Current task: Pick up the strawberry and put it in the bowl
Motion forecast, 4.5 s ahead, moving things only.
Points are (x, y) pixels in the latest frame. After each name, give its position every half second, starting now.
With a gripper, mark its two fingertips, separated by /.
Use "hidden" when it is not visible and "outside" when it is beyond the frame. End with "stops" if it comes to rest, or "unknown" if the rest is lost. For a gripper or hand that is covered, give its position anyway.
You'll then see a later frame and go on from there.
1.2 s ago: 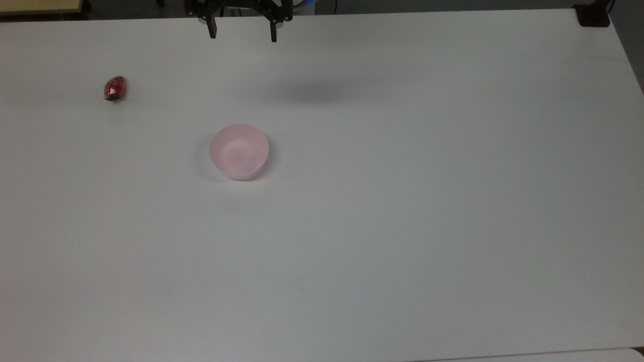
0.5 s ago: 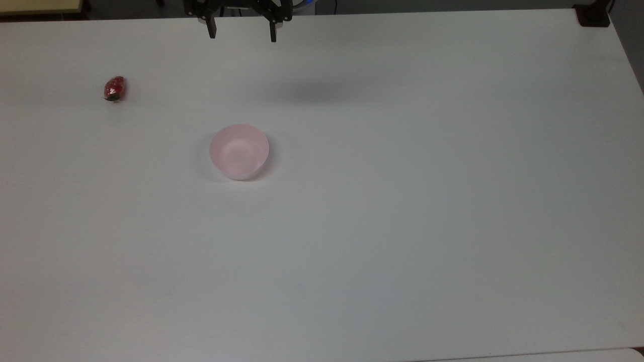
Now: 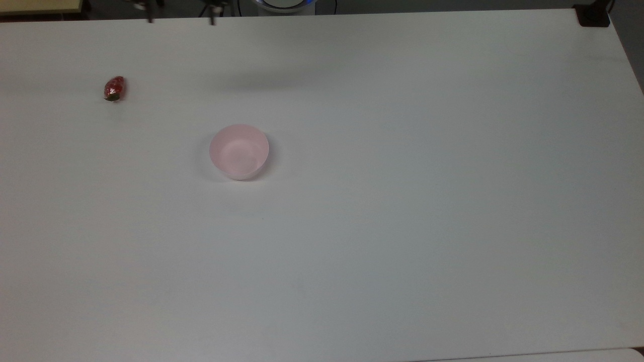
red strawberry: (115, 88) (115, 88) (115, 88) (116, 90) (132, 97) (175, 114) (228, 143) (254, 158) stops
gripper: (149, 18)/(205, 20) (79, 36)/(128, 38) (84, 75)/(127, 76) (102, 86)/(130, 87) (118, 96)/(135, 96) (171, 109)/(190, 108) (219, 142)/(237, 143) (218, 145)/(259, 149) (209, 11)/(260, 18) outside/(255, 5)

